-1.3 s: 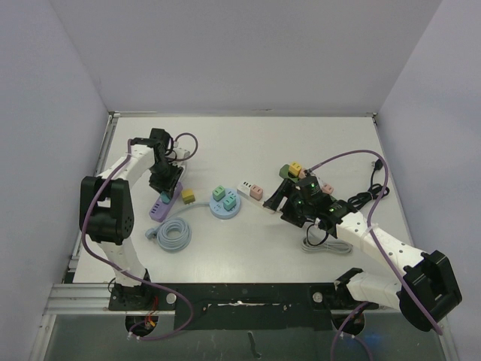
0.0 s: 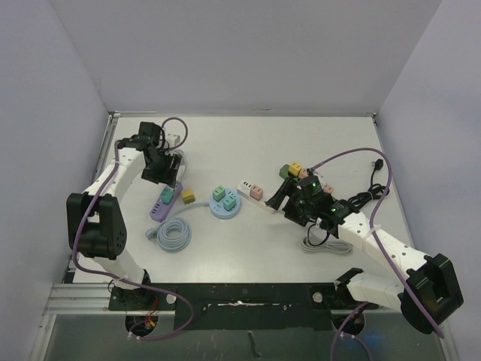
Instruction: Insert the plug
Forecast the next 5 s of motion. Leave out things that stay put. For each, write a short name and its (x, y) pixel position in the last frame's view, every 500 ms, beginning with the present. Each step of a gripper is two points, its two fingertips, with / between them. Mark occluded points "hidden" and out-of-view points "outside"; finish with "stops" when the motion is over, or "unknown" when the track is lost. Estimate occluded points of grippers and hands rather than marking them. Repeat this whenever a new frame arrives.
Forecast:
yellow cube plug: (188, 196) (188, 196) (188, 196) (188, 196) (191, 197) (209, 200) (234, 204) (243, 205) (245, 204) (273, 192) (273, 196)
robot's left gripper: (162, 183)/(175, 186) (185, 173)/(200, 172) (185, 188)/(200, 185) (181, 193)/(197, 189) (188, 196)/(197, 194) (219, 183)/(227, 186) (239, 198)/(244, 208) (245, 200)/(249, 210) (228, 187)/(242, 204) (192, 205)/(210, 207) (186, 209)/(204, 209)
robot's right gripper: (267, 204)/(283, 215) (268, 204)/(283, 214) (268, 206)/(284, 216) (269, 207)/(285, 218) (269, 207)/(285, 217) (263, 189)/(278, 192) (245, 195)/(258, 194) (240, 202)/(249, 202) (248, 196)/(252, 195) (272, 189)/(276, 187) (269, 194)/(272, 191)

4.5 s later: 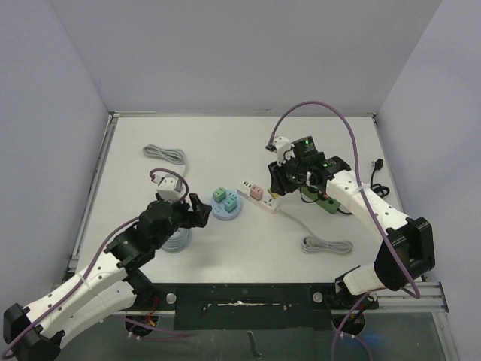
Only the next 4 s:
yellow cube plug: (274, 192) (273, 196) (271, 200) (270, 201) (269, 201) (268, 201) (265, 196) stops
robot's left gripper: (192, 204)/(211, 206) (186, 209)/(204, 209) (186, 210)/(205, 210) (186, 210)/(205, 210) (186, 210)/(204, 210) (185, 210)/(203, 210) (180, 214)/(199, 209) (180, 205)/(199, 202) (153, 195)/(175, 192)
robot's right gripper: (272, 189)/(276, 186) (269, 194)/(272, 191) (268, 199)/(270, 195) (267, 200)/(270, 196) (265, 202)/(268, 198) (264, 203)/(267, 199) (260, 197)/(264, 194) (259, 186)/(276, 179) (309, 183)/(333, 188)

